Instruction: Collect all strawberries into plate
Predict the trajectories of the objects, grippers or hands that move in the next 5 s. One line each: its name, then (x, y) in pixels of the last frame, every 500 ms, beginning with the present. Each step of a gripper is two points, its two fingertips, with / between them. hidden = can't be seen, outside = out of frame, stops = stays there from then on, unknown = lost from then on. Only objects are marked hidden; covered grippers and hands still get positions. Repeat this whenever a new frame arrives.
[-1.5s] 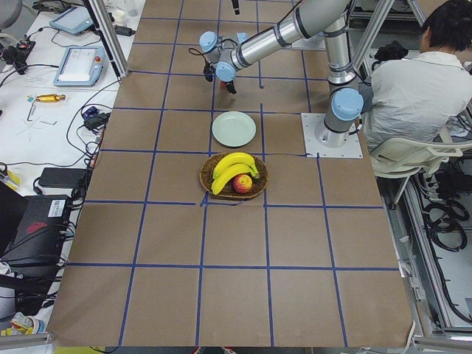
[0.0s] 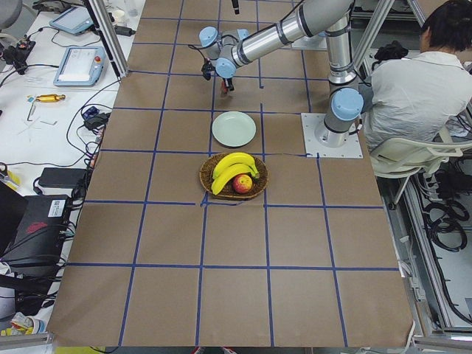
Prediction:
red strawberry: (225, 89) (225, 89) (225, 89) (225, 89) (225, 89) (225, 89) (225, 89) hidden hidden (228, 102) (231, 117)
robot's left gripper: (232, 91)/(232, 90) (235, 90)/(235, 90) (234, 88)/(232, 81) (228, 92)/(223, 79) (229, 94)/(218, 84) (231, 94)/(218, 87) (230, 93)/(217, 87) (229, 93)/(221, 89) (226, 91)/(221, 88) (227, 103)/(225, 99) (231, 122)/(230, 118)

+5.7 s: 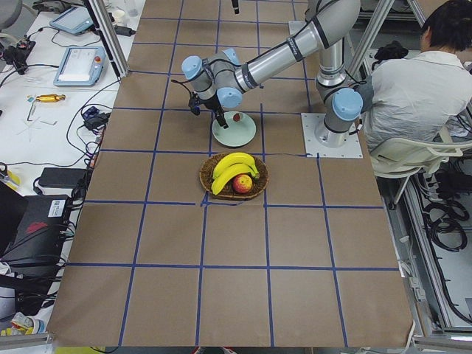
red strawberry: hidden hidden hidden hidden hidden hidden (222, 89) (219, 97) (220, 109) (225, 123) (227, 133)
robot's left gripper: (227, 128)/(223, 115) (224, 108)/(212, 98) (224, 93)/(209, 88) (225, 87)/(208, 84) (230, 86)/(214, 84) (230, 86)/(219, 85) (225, 85)/(219, 84) (221, 94)/(215, 92) (223, 115)/(219, 112) (229, 126)/(227, 122) (226, 124)/(225, 113)

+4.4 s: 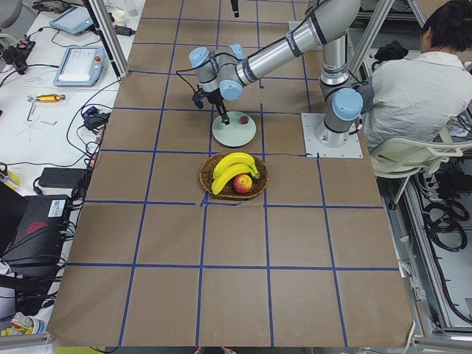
red strawberry: (224, 122) (226, 132) (229, 141) stops
red strawberry: hidden hidden hidden (229, 80) (229, 80) (229, 80) (229, 80) (225, 78) (223, 88) (222, 107) (221, 127)
robot's left gripper: (228, 125)/(227, 122) (227, 126)/(226, 116) (222, 106)/(224, 95) (219, 92)/(227, 80) (218, 84)/(228, 72) (221, 84)/(232, 73) (223, 85)/(233, 76) (225, 82)/(229, 78) (218, 86)/(222, 82) (221, 110)/(225, 105) (227, 123)/(231, 118)
robot's right gripper: (236, 18)/(236, 8) (236, 19)/(236, 9) (236, 19)/(236, 9) (236, 18)/(235, 8) (236, 13)/(234, 1) stops

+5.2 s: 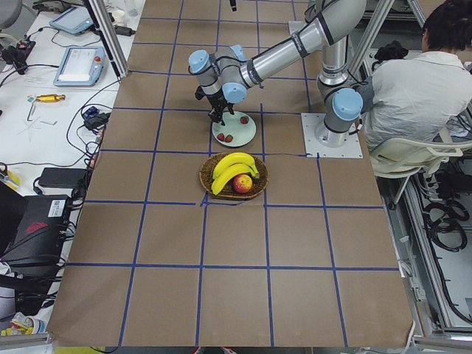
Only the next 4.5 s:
robot's left gripper: (225, 125)/(232, 117) (211, 121)/(219, 107) (210, 108)/(211, 95) (218, 79)/(218, 66) (229, 64)/(231, 50) (231, 59)/(232, 45) stops
robot's right gripper: (234, 12)/(233, 0) (234, 10)/outside outside outside outside outside stops

